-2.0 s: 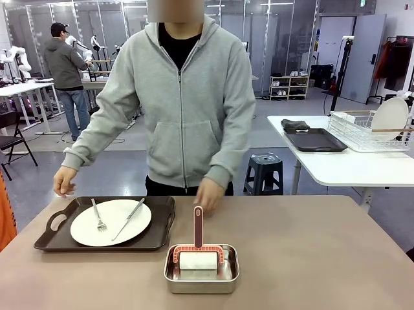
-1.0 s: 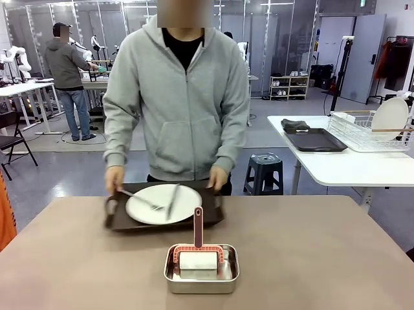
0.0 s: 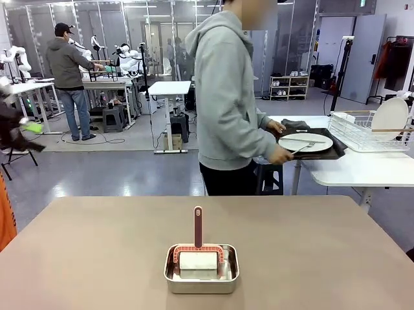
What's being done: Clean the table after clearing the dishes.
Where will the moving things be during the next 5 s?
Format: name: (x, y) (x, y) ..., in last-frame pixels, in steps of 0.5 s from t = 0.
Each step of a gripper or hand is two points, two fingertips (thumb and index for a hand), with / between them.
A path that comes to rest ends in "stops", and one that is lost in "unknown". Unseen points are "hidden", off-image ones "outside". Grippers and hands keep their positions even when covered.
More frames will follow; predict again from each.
dark brown serving tray: (305, 143) (312, 136) (312, 137) (314, 138) stops
white plate: (305, 142) (308, 132) (310, 135) (312, 137) stops
metal fork: (303, 148) (309, 138) (310, 140) (316, 141) (316, 141) (316, 141) (316, 141) (307, 121) (307, 115) (310, 107) (313, 102)
metal table knife: (303, 140) (305, 131) (309, 134) stops
dark gray cloth: (295, 125) (295, 125) (295, 125) (295, 125) (295, 125) hidden hidden (298, 103) (303, 108) (307, 108) (308, 104)
human hand on the left: (293, 156)/(287, 161) (312, 141)/(308, 148) (312, 141)/(308, 147) (310, 145)/(306, 151) (314, 138)/(311, 143) (322, 136)/(321, 142) (318, 140)/(318, 145) (313, 121)/(310, 128) (306, 113)/(304, 119) (305, 102)/(304, 107) (307, 95)/(306, 100)
human hand on the right: (280, 132)/(285, 130) outside outside outside outside outside outside (290, 98)/(293, 102) (294, 102)/(298, 107) (299, 102)/(303, 108) (302, 98)/(306, 103)
robot's left gripper: (45, 131)/(48, 147) (121, 145)/(121, 145) (147, 195)/(150, 186) (147, 199)/(151, 190) (155, 202)/(160, 191) (173, 207)/(178, 196) (183, 211)/(188, 200) (194, 216)/(198, 207) (196, 222)/(199, 213) (197, 228)/(200, 219) (199, 235)/(202, 227)

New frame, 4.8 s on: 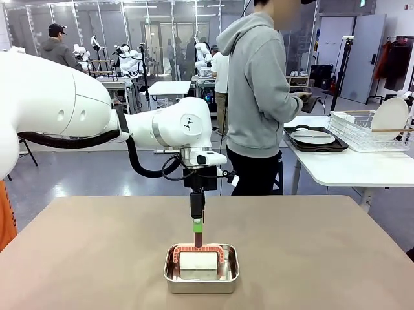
pink lint roller: (199, 249) (198, 251) (198, 251) (199, 249) (197, 227) (184, 211) (155, 208) (151, 211) (149, 212) (146, 213) (144, 221)
metal fork: (314, 101) (312, 103) (311, 99) (312, 92) (329, 98) (340, 101) hidden hidden hidden hidden hidden
metal table knife: (312, 136) (312, 136) (312, 136) (312, 136) (312, 136) (312, 136) (312, 136) (311, 132) (308, 119) (305, 104) (302, 101)
dark gray cloth: (309, 104) (308, 104) (306, 100) (305, 92) (298, 100) (292, 107) hidden hidden hidden (304, 98) (302, 105)
human hand on the left: (310, 94)/(308, 98) (303, 97)/(302, 102) (303, 97)/(302, 103) (307, 97)/(307, 102) (330, 96)/(328, 102) (336, 106)/(333, 112) (314, 131)/(310, 135) (313, 129)/(308, 134) (309, 117)/(305, 122) (301, 103)/(299, 109) (298, 100)/(296, 105)
robot's left gripper: (199, 232)/(202, 223) (198, 236)/(200, 231) (199, 235)/(200, 233) (200, 232)/(200, 231) (198, 216)/(198, 215) (183, 180)/(179, 179) (150, 192)/(145, 193) (146, 196)/(141, 197) (145, 194)/(139, 196) (136, 197)/(131, 200) (136, 208)/(132, 211)

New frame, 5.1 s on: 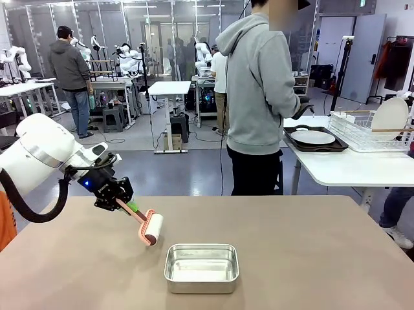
pink lint roller: (144, 223) (140, 230) (123, 231) (89, 230) (55, 229) (39, 228) (28, 205) (26, 198) (26, 198) (29, 196) (52, 184)
white plate: (313, 137) (313, 137) (313, 137) (313, 137) (313, 137) (313, 136) (303, 124) (304, 120) (309, 119) (326, 113) (356, 101)
metal table knife: (301, 102) (304, 96) (334, 90) (337, 111) hidden hidden hidden hidden hidden hidden hidden
dark gray cloth: (301, 108) (303, 96) (291, 109) (288, 108) hidden hidden (310, 113) (315, 114) (322, 114) (312, 115) (300, 116)
human hand on the left: (298, 100)/(296, 106) (299, 94)/(300, 99) (334, 90)/(336, 96) (338, 103)/(339, 109) (320, 133)/(318, 139) (315, 138)/(312, 144) (308, 122)/(306, 128) (307, 118)/(305, 125) (308, 118)/(306, 125) (327, 112)/(325, 119) (357, 99)/(356, 107)
robot's left gripper: (136, 209)/(132, 212) (131, 217)/(127, 220) (113, 218)/(109, 222) (78, 217)/(74, 220) (45, 215)/(40, 217) (30, 214)/(24, 215) (25, 189)/(18, 189) (21, 183)/(14, 183) (21, 184)/(14, 184) (21, 184)/(14, 184) (50, 169)/(45, 168)

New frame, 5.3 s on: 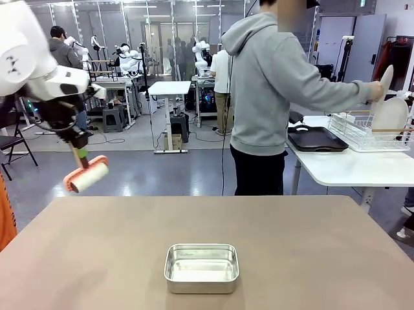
pink lint roller: (84, 169) (128, 186) (152, 202) (171, 217) (190, 231) (197, 242) (201, 248) stops
white plate: (382, 90) (379, 112) (380, 116) (381, 118) stops
dark gray cloth: (294, 117) (293, 107) (293, 112) (294, 117) (295, 121) stops
human hand on the left: (382, 87)/(380, 96) (389, 96)/(387, 106) (364, 115)/(361, 124) (333, 138)/(328, 145) (301, 161)/(296, 167) (284, 165)/(274, 170) (283, 161)/(273, 165) (263, 165)/(253, 170) (229, 169)/(222, 174) (194, 172)/(190, 178) (169, 174)/(167, 180)
human hand on the right: outside outside outside outside outside outside outside outside outside (253, 162)/(256, 168) (236, 168)/(238, 174)
robot's left gripper: (80, 155)/(76, 152) (127, 173)/(126, 168) (174, 203)/(175, 197) (180, 204)/(180, 199) (192, 218)/(192, 213) (197, 230)/(198, 225) (201, 234)/(202, 229) (203, 235)/(204, 231) (204, 234)/(205, 230) (203, 231)/(205, 223) (203, 221)/(206, 207)

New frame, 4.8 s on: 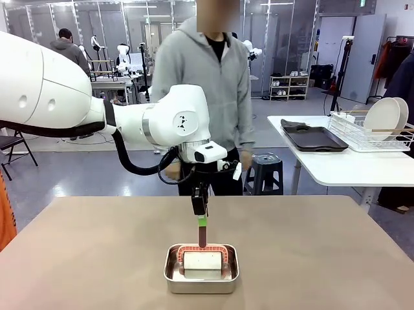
human hand on the left: (177, 174)/(175, 180) (157, 174)/(155, 179) (168, 179)/(168, 185) (184, 185)/(184, 191) (173, 188)/(171, 193) (166, 189)/(164, 194) (159, 190)/(157, 195) stops
human hand on the right: (243, 165)/(245, 171) (227, 172)/(228, 178) (235, 182)/(235, 188) (252, 191)/(255, 196) (241, 190)/(243, 196) (234, 190)/(237, 196) (228, 190)/(230, 196) stops
robot's left gripper: (203, 224)/(206, 213) (202, 221)/(206, 206) (201, 221)/(205, 206) (201, 221)/(205, 206) (200, 213)/(201, 201) (178, 173)/(169, 179) (102, 154)/(96, 177) (48, 167)/(50, 189) (27, 167)/(30, 187) (28, 168)/(32, 188) (20, 169)/(22, 190)

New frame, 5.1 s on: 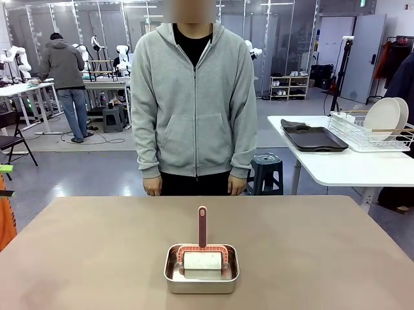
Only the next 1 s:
robot's left gripper: (14, 171)/(15, 192) outside outside

